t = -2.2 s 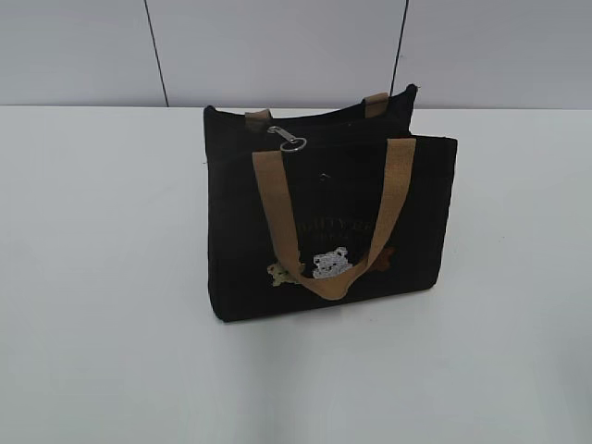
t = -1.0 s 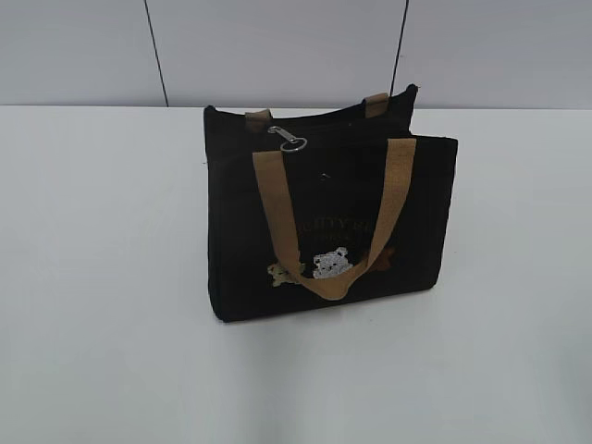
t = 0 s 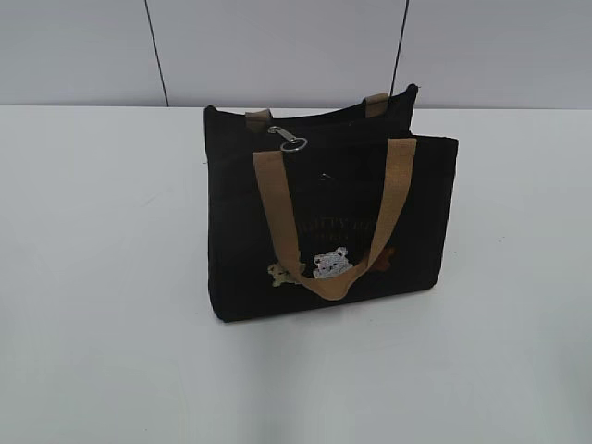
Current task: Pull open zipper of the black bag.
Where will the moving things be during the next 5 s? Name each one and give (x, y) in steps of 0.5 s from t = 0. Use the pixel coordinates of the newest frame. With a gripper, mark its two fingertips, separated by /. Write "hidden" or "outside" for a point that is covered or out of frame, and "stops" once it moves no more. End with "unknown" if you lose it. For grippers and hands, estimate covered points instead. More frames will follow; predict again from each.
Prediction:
robot's left gripper: outside outside outside outside/(31, 144) (109, 139)/(143, 160) (192, 124)/(205, 150) (218, 125)/(227, 152) (231, 134)/(233, 139) stops

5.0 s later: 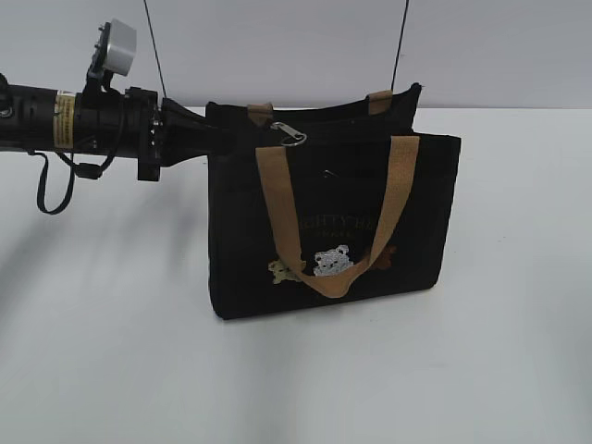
robot's right gripper: outside outside (536, 120)/(563, 83) (367, 143)/(371, 93) (297, 160)/(289, 108) (284, 164)/(276, 119) (294, 159)/(287, 114) (298, 158)/(291, 125) (301, 156)/(296, 129) (298, 141)/(298, 141) (302, 126)/(302, 126)

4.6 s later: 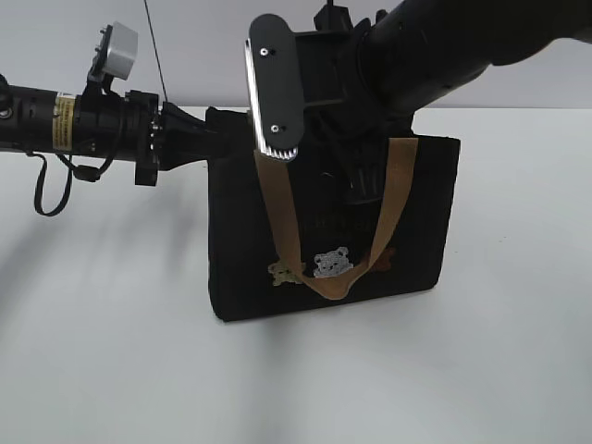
silver zipper pull with ring: hidden hidden (316, 110) (378, 102) (421, 93) (433, 92) hidden hidden hidden hidden hidden
robot's left gripper: (233, 143)/(233, 145) (233, 143)/(234, 145) (234, 142)/(235, 144) (237, 143)/(237, 144) (237, 144)/(237, 145) (235, 144)/(235, 145) (235, 139)/(236, 142) (228, 104)/(235, 123) (147, 44)/(173, 57) (8, 62)/(50, 50) outside/(16, 94)
robot's right gripper: (298, 141)/(298, 141) (302, 124)/(302, 124) (344, 108)/(344, 108) (412, 101)/(412, 101) (451, 96)/(451, 96) (463, 94)/(463, 94) (444, 102)/(473, 77) (457, 79)/(490, 51) (465, 95)/(497, 68) (499, 109)/(535, 84) (527, 132)/(566, 109)

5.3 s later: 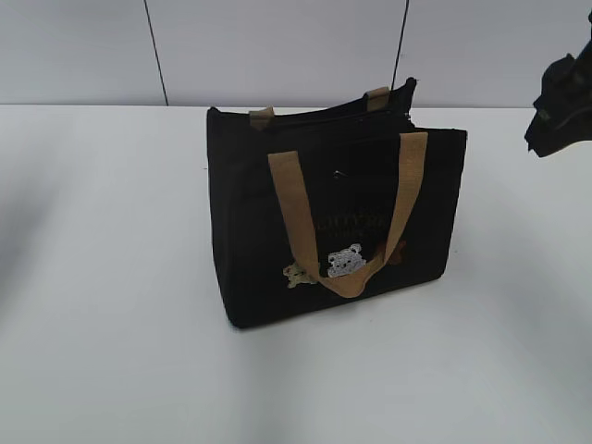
robot's left gripper: outside outside/(34, 174) outside outside stops
robot's right gripper: (538, 147)/(577, 125) (553, 167)/outside (556, 174)/outside outside outside outside stops

